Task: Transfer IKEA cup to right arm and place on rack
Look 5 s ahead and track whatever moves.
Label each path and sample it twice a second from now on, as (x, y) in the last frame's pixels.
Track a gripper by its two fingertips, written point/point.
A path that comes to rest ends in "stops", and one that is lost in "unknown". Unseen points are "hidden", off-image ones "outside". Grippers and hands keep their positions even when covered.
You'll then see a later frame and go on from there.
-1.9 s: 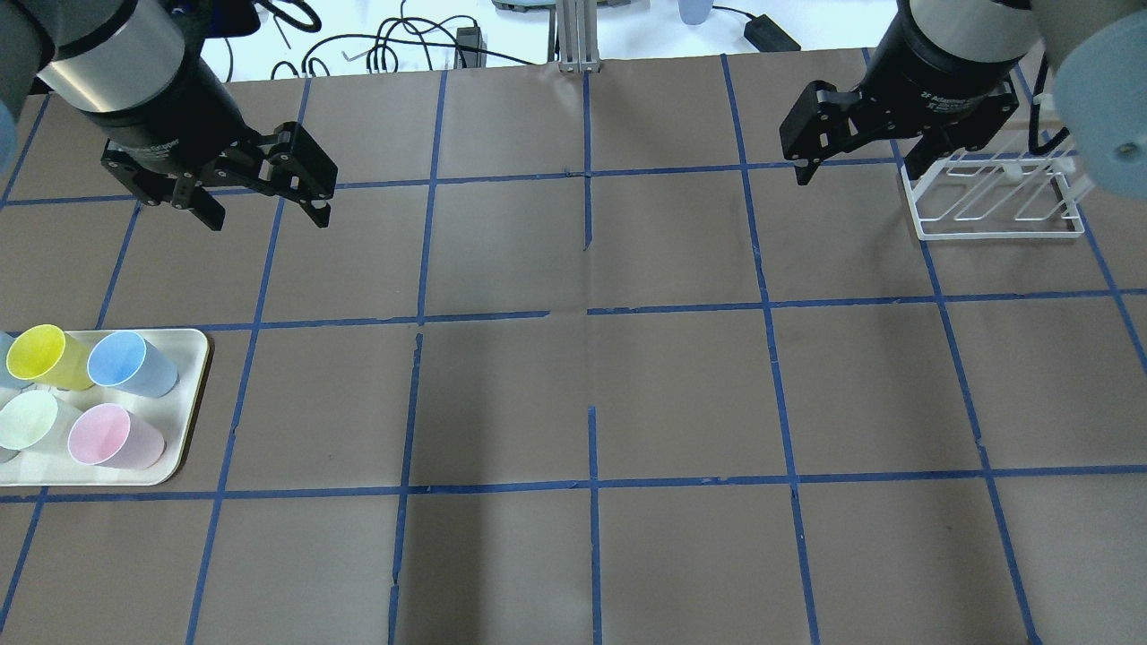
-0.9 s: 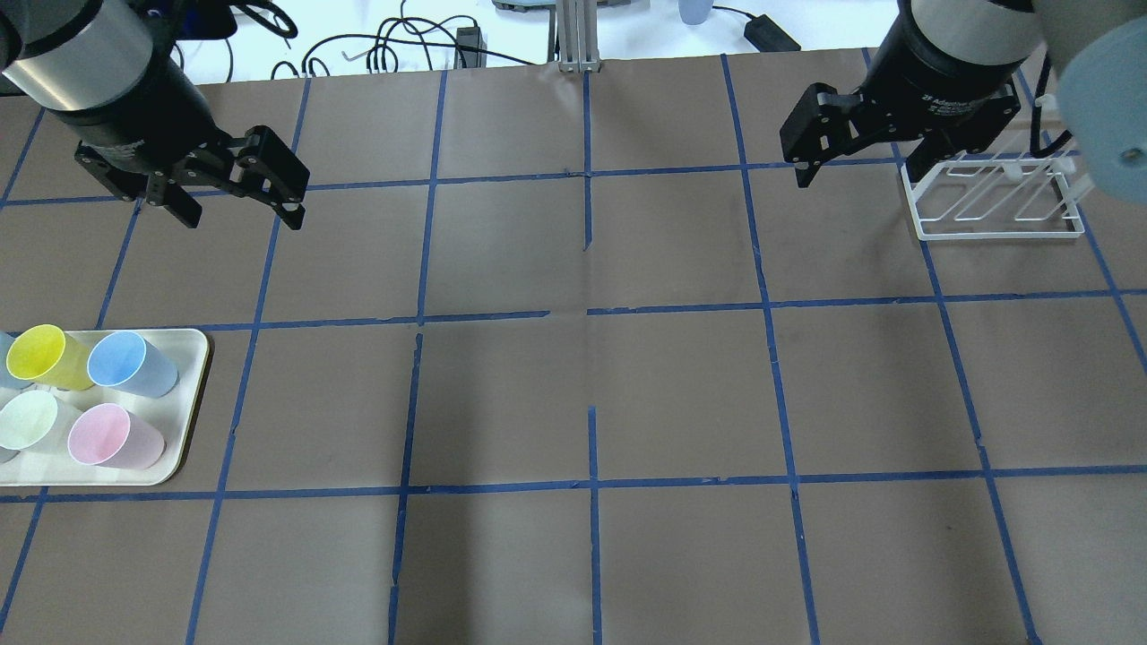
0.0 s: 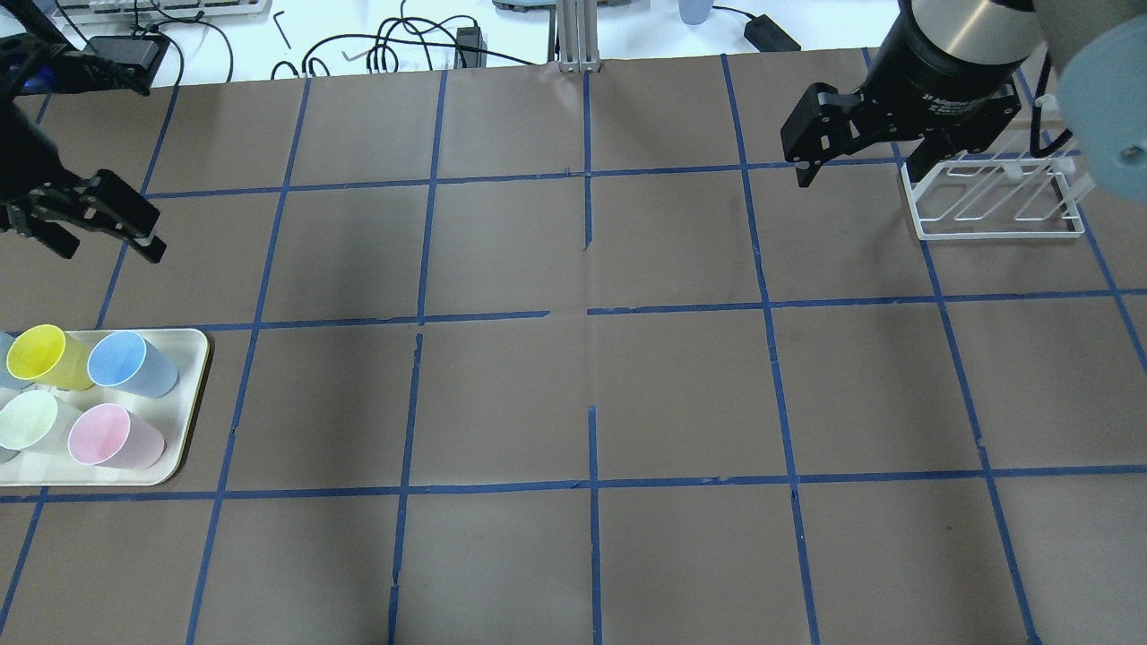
robot's left gripper: (73, 256)/(155, 260) (7, 344)/(83, 342) outside outside outside outside outside outside outside outside outside

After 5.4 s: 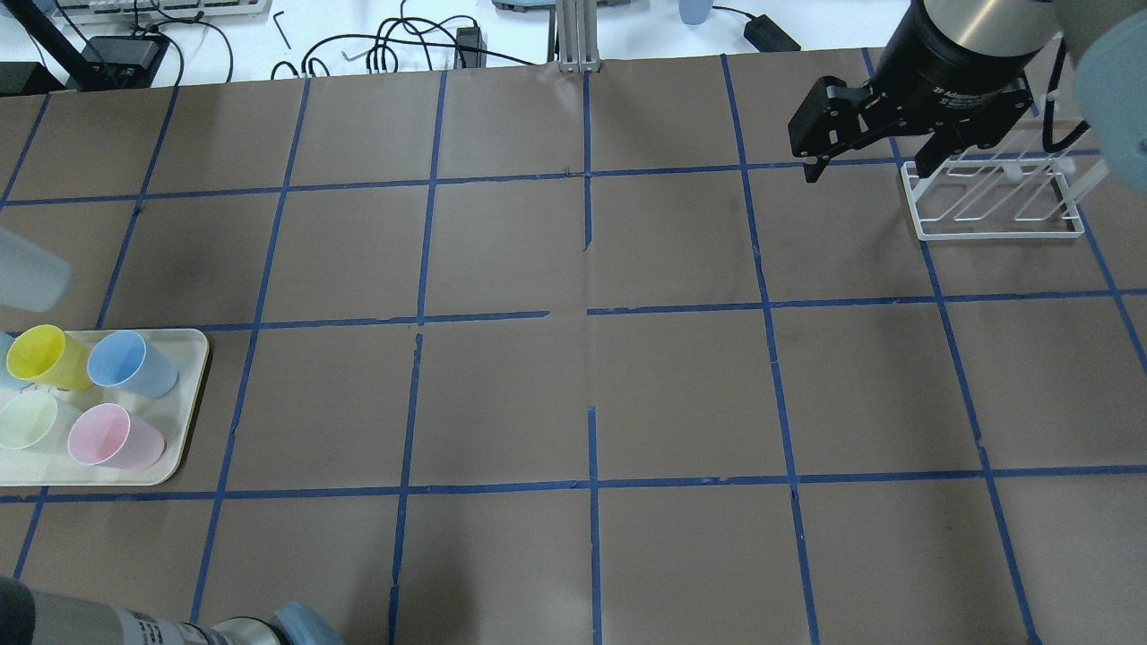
white plastic cup: (21, 271) (228, 189) (355, 165) (533, 159) (654, 122) (744, 107) (766, 124) (774, 135) stops
robot's left gripper: outside (226, 207)/(227, 206) (355, 198)/(356, 196) (542, 195)/(543, 192) (685, 158)/(685, 155) (749, 144)/(748, 141) (765, 164)/(765, 161) (772, 172)/(772, 169) stops
robot's right gripper: (813, 172)/(916, 170) (839, 172)/(944, 173) (899, 158)/(1004, 171) (964, 147)/(1053, 187) (1031, 128)/(1081, 211) (1002, 91)/(1015, 213) (967, 83)/(971, 215) (857, 81)/(867, 210) (798, 96)/(810, 220) (799, 64)/(802, 189) (801, 58)/(803, 183)

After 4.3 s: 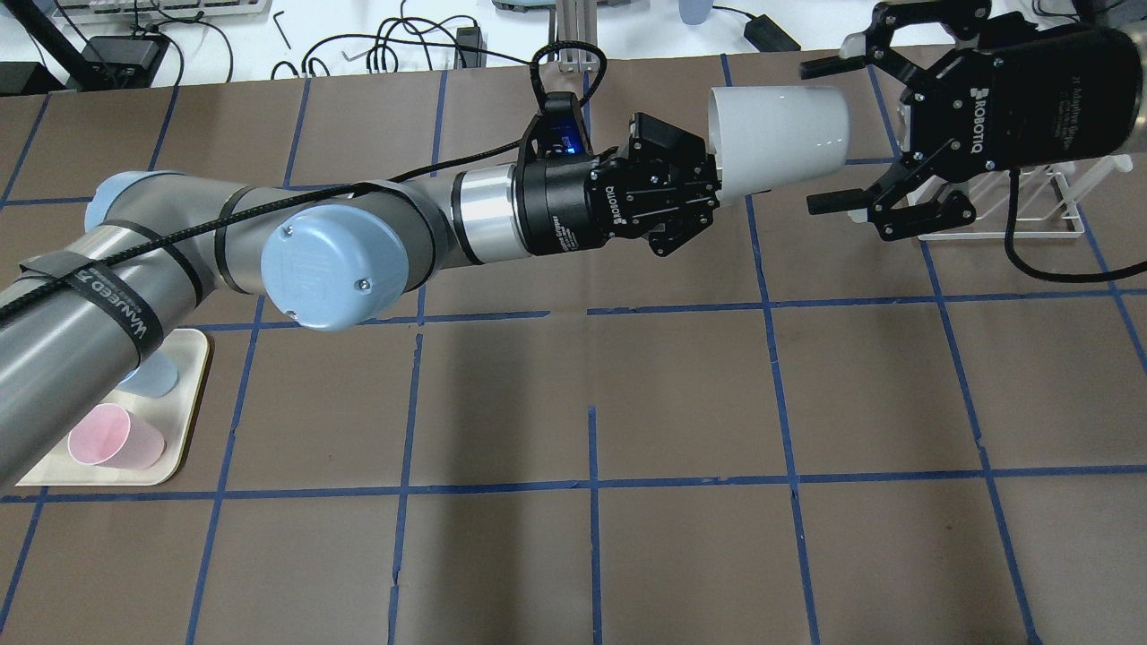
white plastic cup: (776, 138) (776, 138) (776, 138) (774, 136) (774, 138) (777, 139) (799, 143) (849, 164) (909, 186) (1009, 206) (1071, 187)
robot's left gripper: (775, 175)/(775, 172) (775, 174)/(775, 171) (775, 175)/(775, 172) (775, 177)/(775, 172) (776, 187)/(776, 161) (773, 191)/(774, 151) (762, 193)/(762, 145) (760, 192)/(761, 144) (739, 191)/(739, 136) (604, 225)/(613, 177) (463, 275)/(491, 242)
robot's right gripper: (798, 76)/(804, 200) (801, 57)/(803, 182) (796, 67)/(800, 177) (794, 78)/(797, 165) (796, 77)/(799, 162) (797, 78)/(801, 163) (821, 82)/(828, 163) (878, 105)/(894, 174) (915, 129)/(944, 181) (997, 158)/(1048, 182) (1059, 144)/(1120, 155)

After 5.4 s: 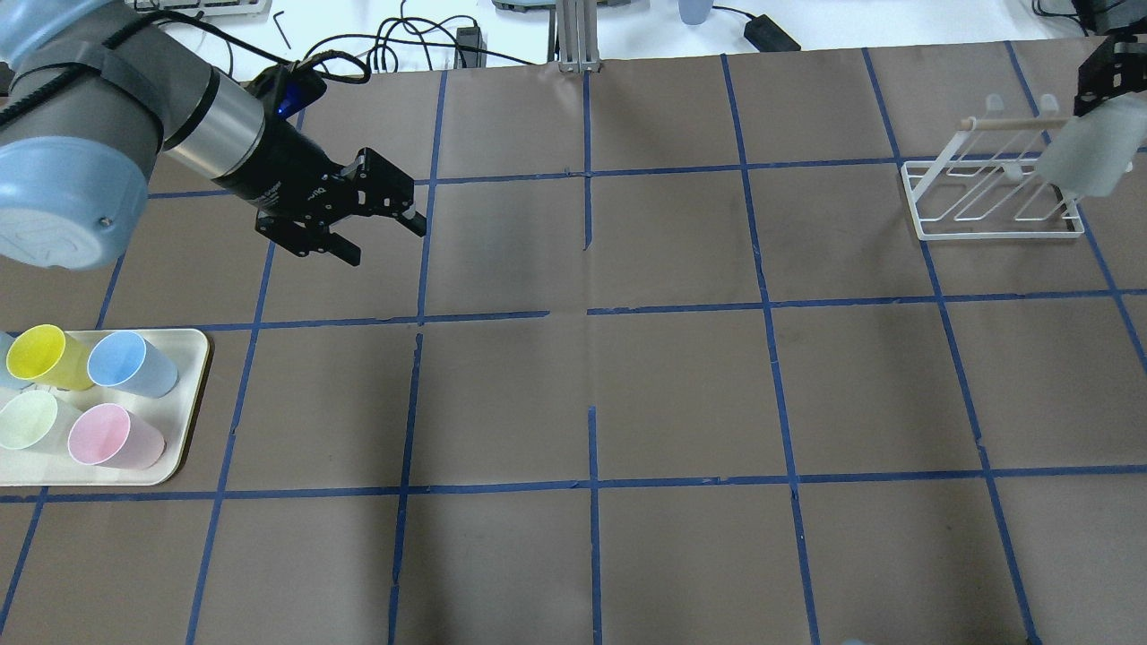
white plastic cup: (1091, 150) (1082, 120) (1042, 137) (1019, 153) (1003, 178) (994, 188) stops
robot's left gripper: (367, 259)/(423, 234) (287, 199)/(373, 195) (259, 186)/(351, 181) (252, 180)/(345, 173) (256, 176)/(349, 168) (264, 176)/(355, 165) (243, 175)/(337, 168) (235, 182)/(331, 176) (241, 195)/(336, 192) (228, 199)/(325, 199) (228, 199)/(324, 199)
robot's right gripper: (1082, 106)/(1145, 112) (1081, 69)/(1145, 71) (1032, 97)/(1091, 97) (1009, 115)/(1065, 115) (1006, 109)/(1067, 109) (1000, 111)/(1082, 112) (1018, 138)/(1109, 142) (1062, 146)/outside (1078, 170)/outside (963, 166)/(1069, 164) (803, 196)/(904, 184)

